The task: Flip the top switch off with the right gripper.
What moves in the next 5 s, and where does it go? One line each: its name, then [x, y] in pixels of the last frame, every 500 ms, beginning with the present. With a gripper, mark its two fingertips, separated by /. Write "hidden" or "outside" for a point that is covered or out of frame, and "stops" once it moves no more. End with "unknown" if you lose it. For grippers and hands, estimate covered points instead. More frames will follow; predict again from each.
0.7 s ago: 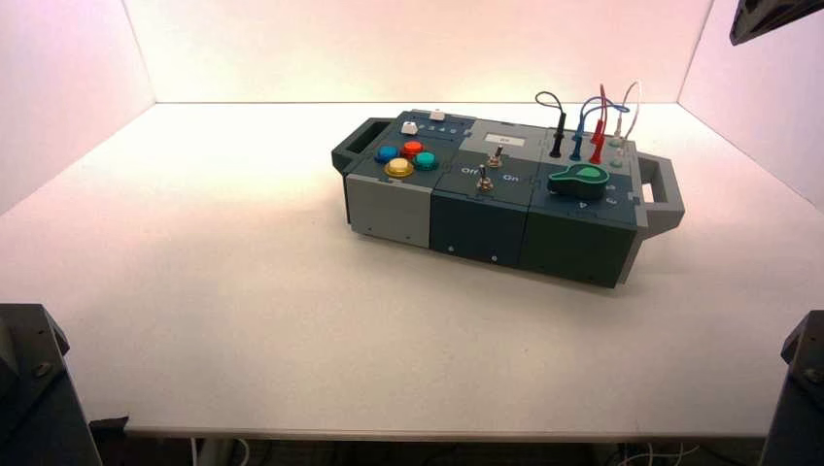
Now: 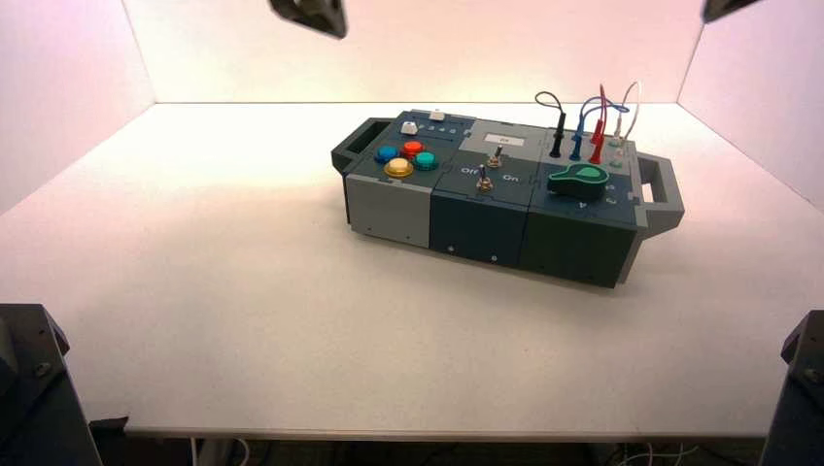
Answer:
left gripper: [339, 37]/[345, 35] [340, 74]/[347, 72] [341, 110]/[349, 109] [346, 135]/[355, 134] [353, 149]/[362, 148] stops
right gripper: [702, 18]/[707, 23] [661, 15]/[667, 20] [621, 13]/[626, 17] [595, 20]/[600, 24] [579, 34]/[584, 37] [555, 79]/[560, 81] [527, 137]/[532, 139] [511, 152]/[516, 154] [492, 159]/[497, 159] [493, 159]/[499, 159] [509, 157]/[514, 157]

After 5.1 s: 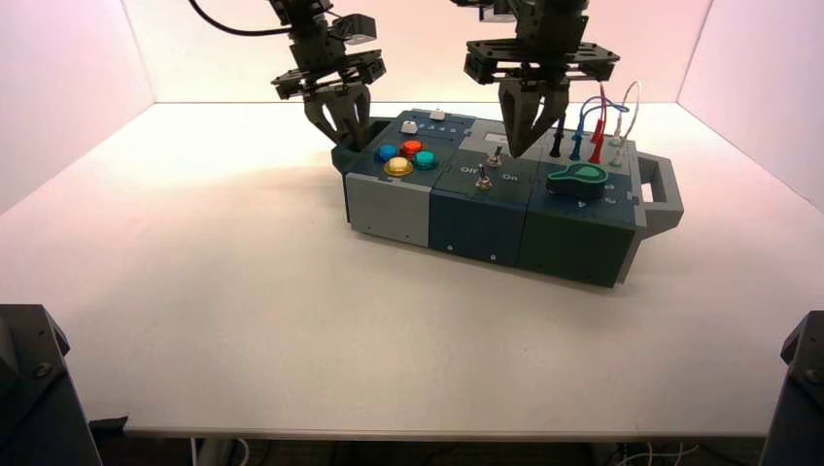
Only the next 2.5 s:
control box with buttons and wires: [502, 194] [502, 194] [502, 194] [496, 194] [509, 201] [520, 206]
metal toggle switch: [496, 157] [496, 157] [496, 157] [491, 157] [502, 161] [511, 165]
right gripper: [512, 157]/[518, 157] [503, 152]/[509, 152] [501, 152]/[506, 152] [494, 152]/[500, 152] [478, 148]/[483, 148] [465, 144]/[470, 144]

